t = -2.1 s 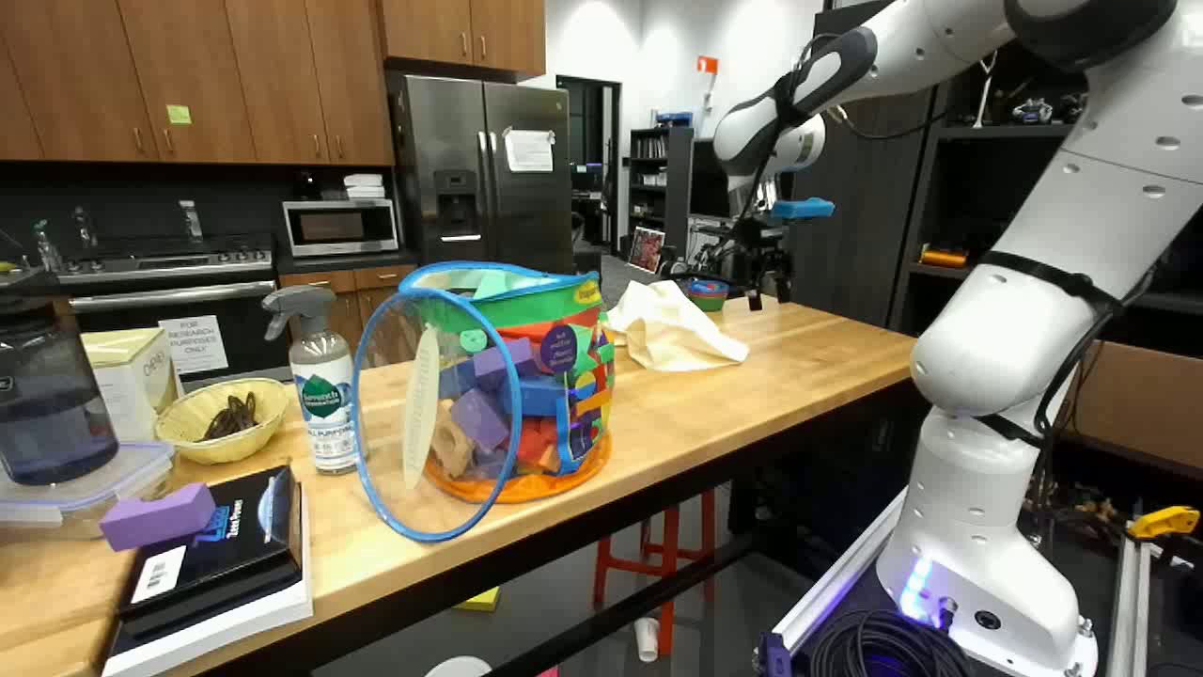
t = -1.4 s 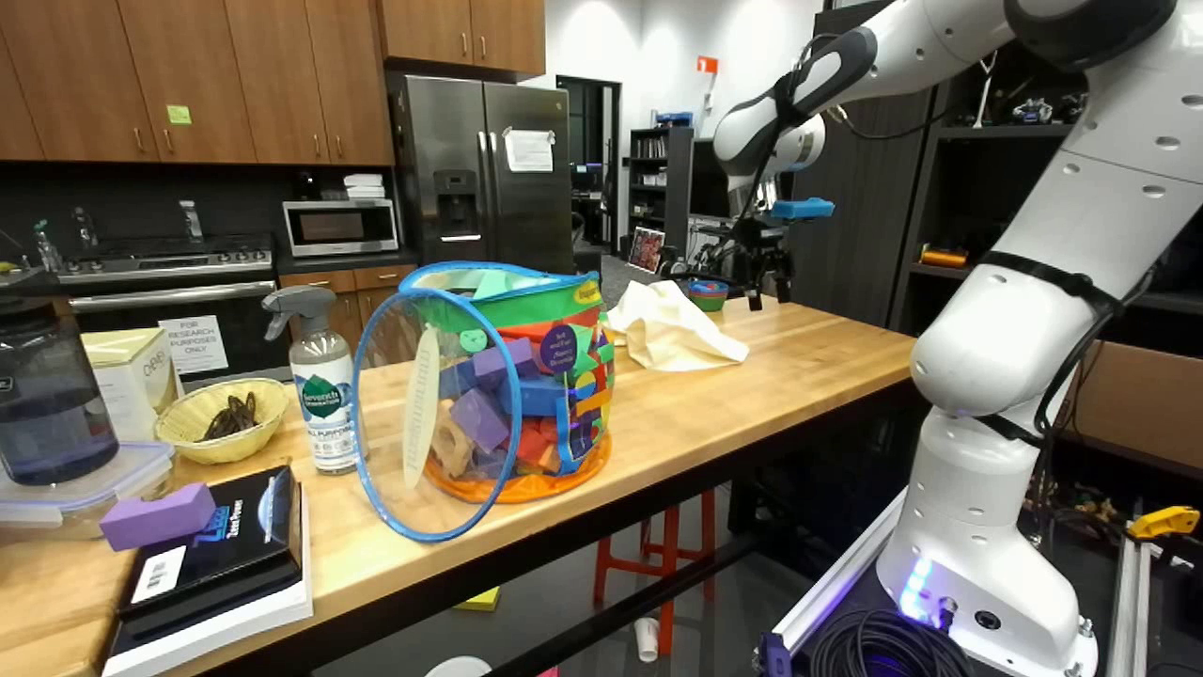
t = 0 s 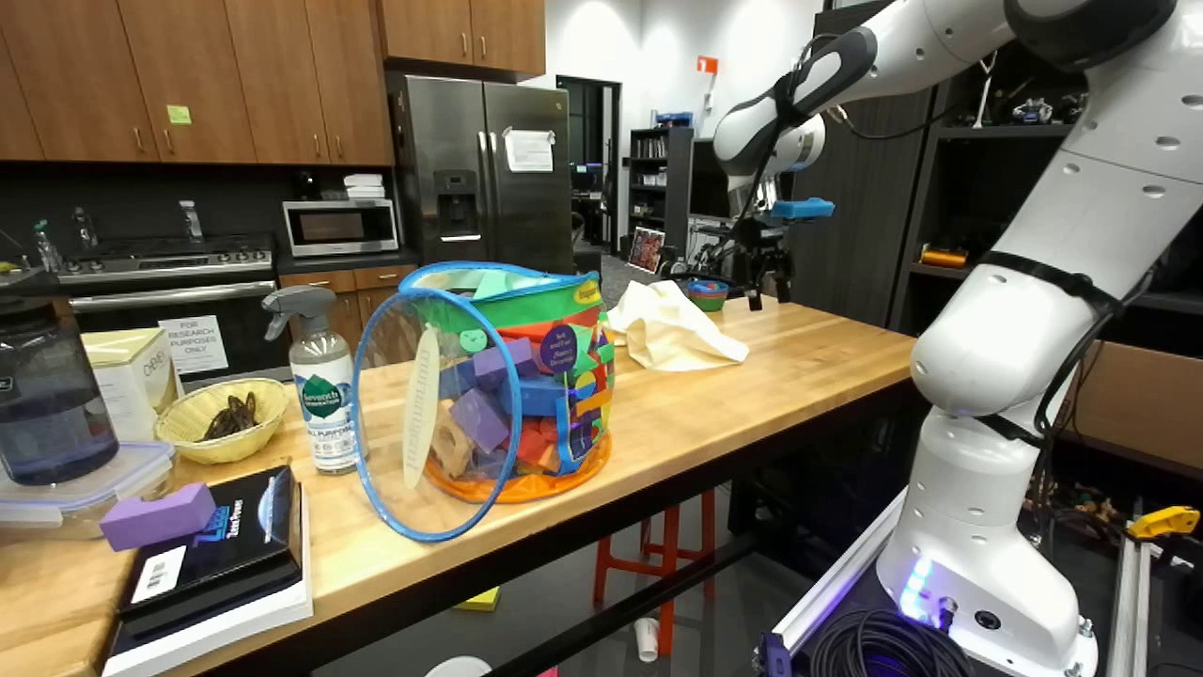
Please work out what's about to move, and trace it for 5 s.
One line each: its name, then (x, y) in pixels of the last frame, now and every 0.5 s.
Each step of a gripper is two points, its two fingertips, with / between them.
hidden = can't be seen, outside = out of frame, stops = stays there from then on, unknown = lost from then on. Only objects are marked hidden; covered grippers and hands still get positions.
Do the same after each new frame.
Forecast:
gripper: (784, 304)/(758, 312) (784, 304)/(758, 312) (771, 302)/(745, 311) (741, 299)/(716, 309) (712, 285)/(687, 298) (692, 279)/(667, 291) (673, 289)/(646, 299) (673, 315)/(647, 325) (671, 337)/(654, 345) (665, 335)/(662, 336) (663, 308)/(662, 308)

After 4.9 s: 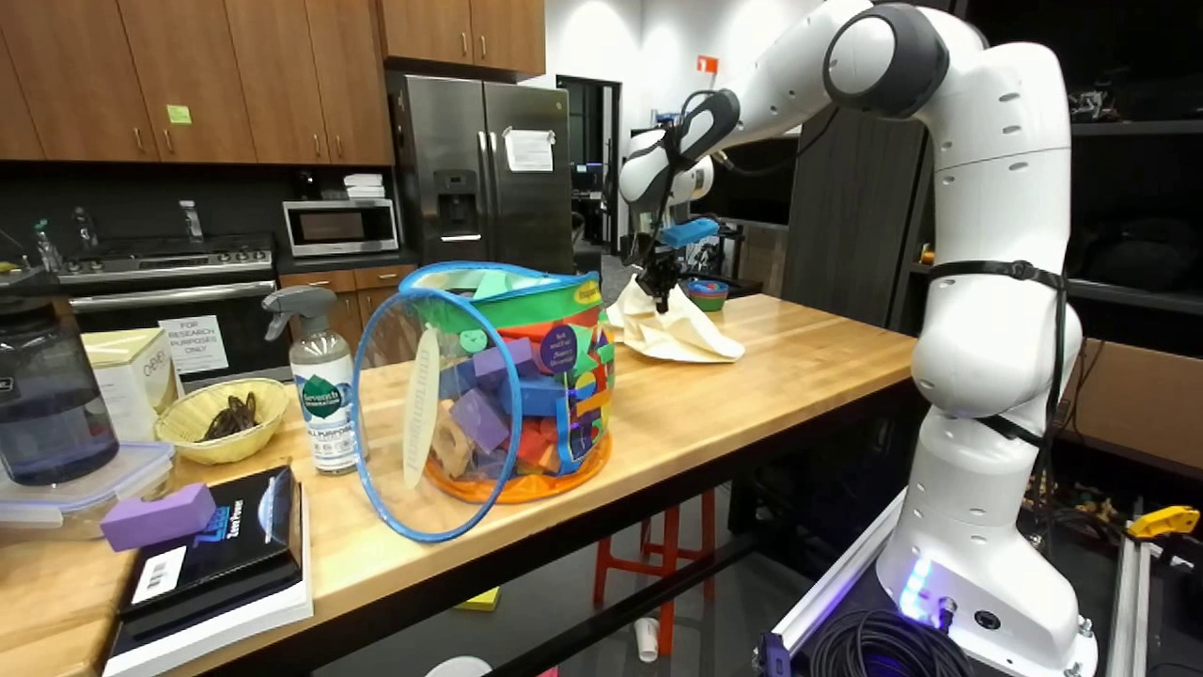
cream cloth tote bag: (662, 325) (653, 313) (646, 301) (638, 282) (621, 248) (596, 222) (570, 185) (536, 138) (485, 197) (481, 250) (485, 262)
gripper: (664, 311)/(663, 312) (660, 287)/(659, 288) (652, 254)/(651, 254) (643, 219)/(642, 219) (624, 184)/(623, 184) (598, 151)/(597, 151) (575, 114)/(575, 115) (543, 47)/(542, 47) (496, 124)/(496, 124) (542, 217)/(542, 218) (572, 248)/(572, 249)

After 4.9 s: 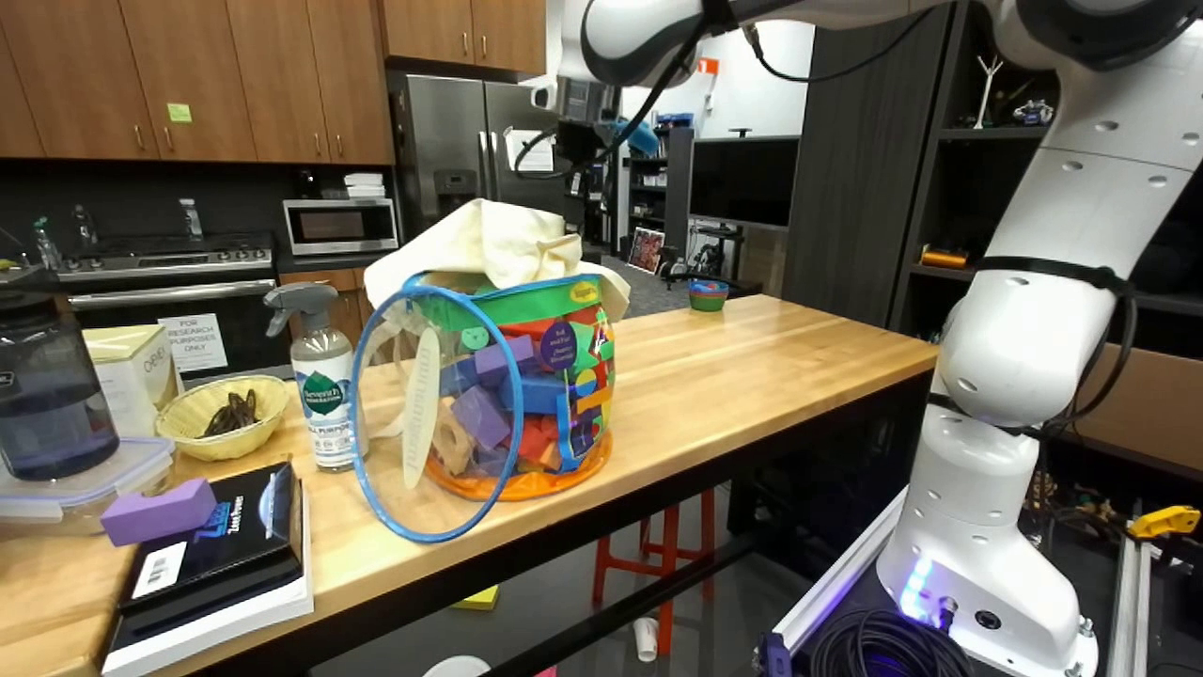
gripper: (570, 246)/(570, 247) (576, 248)/(575, 254) (576, 248)/(575, 254) (583, 245)/(580, 257) (608, 236)/(600, 251) (625, 244)/(615, 259) stops

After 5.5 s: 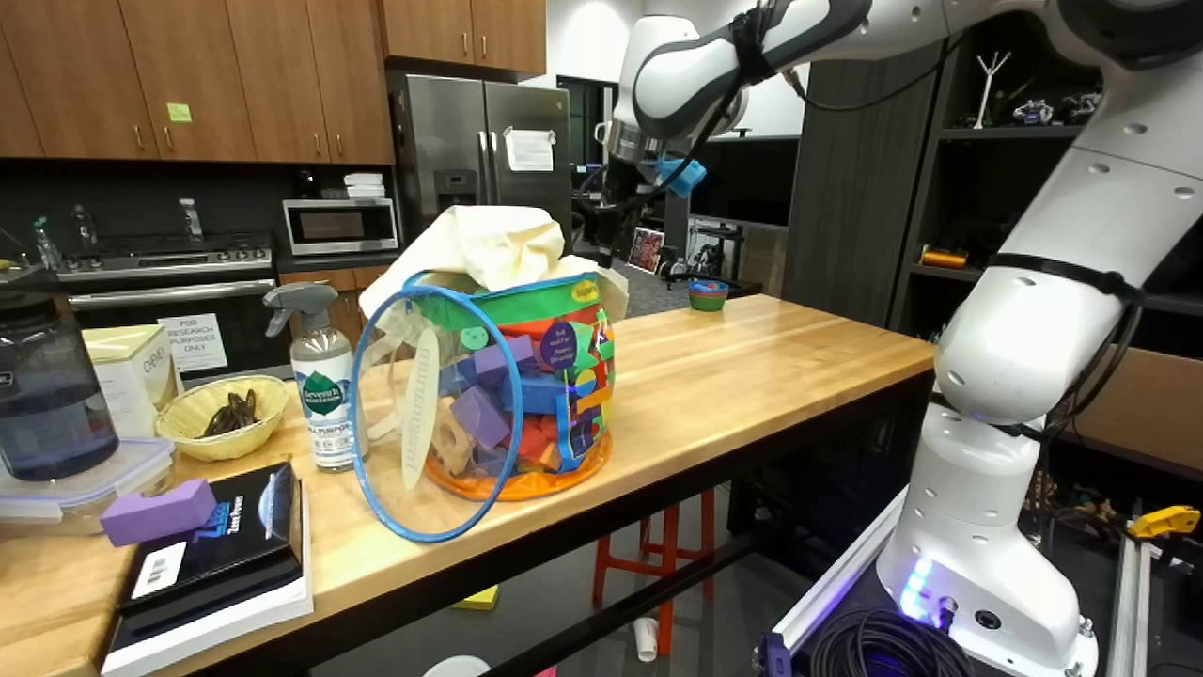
gripper: (620, 253)/(604, 269) (621, 257)/(604, 273) (620, 255)/(601, 270) (626, 263)/(607, 279) (636, 268)/(617, 285) (631, 265)/(611, 284) (622, 276)/(602, 296) (622, 275)/(603, 297) (615, 277)/(596, 299) (609, 280)/(593, 299) (599, 286)/(594, 292)

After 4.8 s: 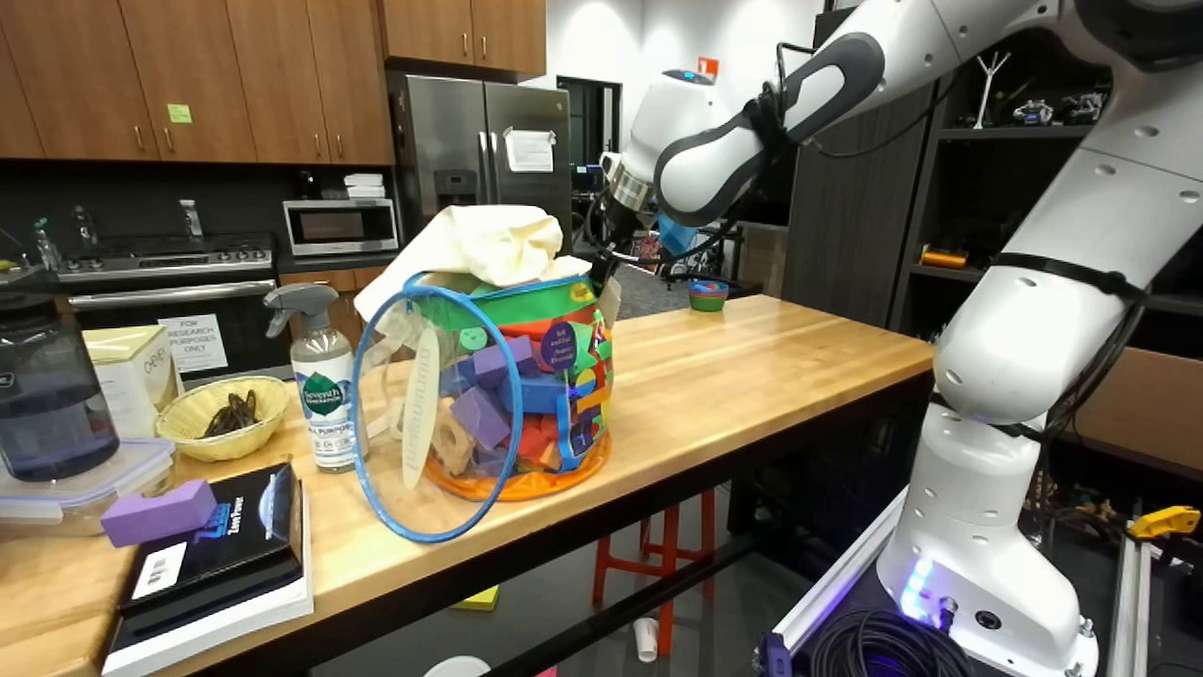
cream cloth tote bag: (481, 265) (484, 260) (507, 247) (541, 233) (598, 231) (591, 216) (579, 194) (583, 201) (593, 255) (618, 279) (648, 292)
gripper: (602, 283)/(593, 295) (599, 286)/(598, 287) (604, 250)/(604, 251) (620, 194)/(619, 195) (626, 150)/(625, 151) (615, 133)/(615, 134) (603, 103)/(603, 104) (609, 110)/(608, 111) (631, 174)/(630, 174) (676, 225)/(675, 225) (722, 246)/(721, 246)

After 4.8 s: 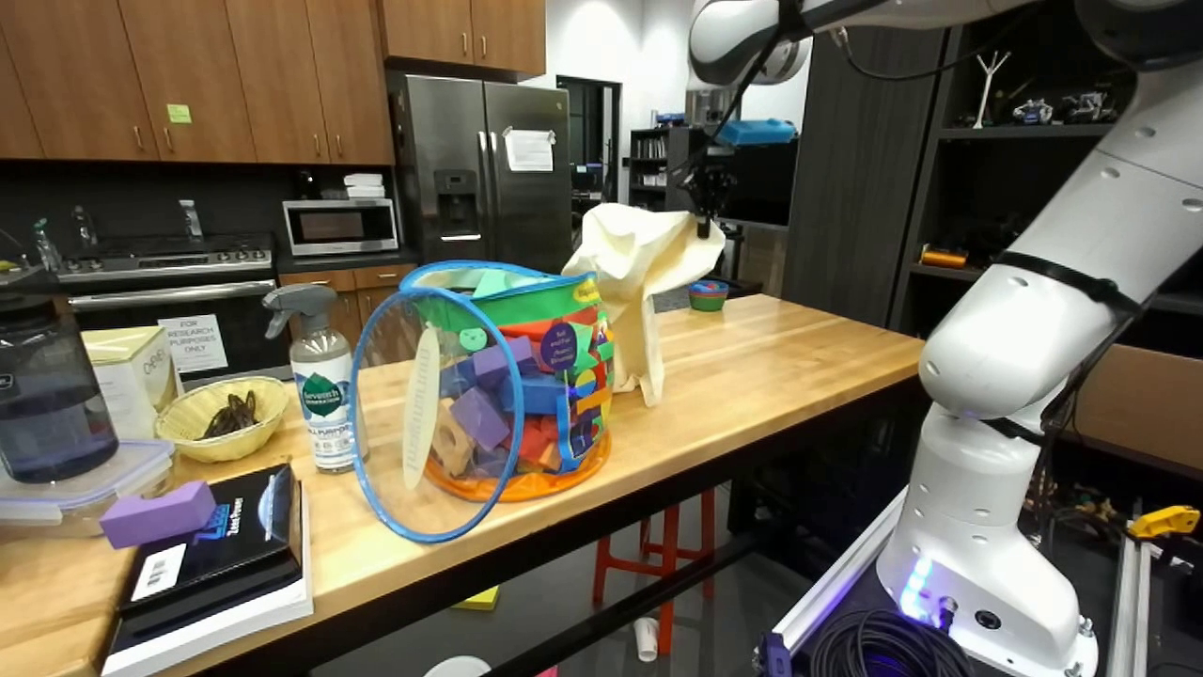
cream cloth tote bag: (635, 288) (666, 298) (693, 303) (713, 307) (722, 328) (722, 359) stops
gripper: (705, 238)/(704, 239) (746, 254)/(745, 255) (776, 255)/(774, 255) (792, 252)/(790, 252) (804, 250)/(792, 252) (804, 250)/(792, 252) (804, 250)/(792, 252) (813, 253)/(784, 258) (826, 265)/(783, 272) (840, 285)/(795, 294) (839, 299)/(792, 307)

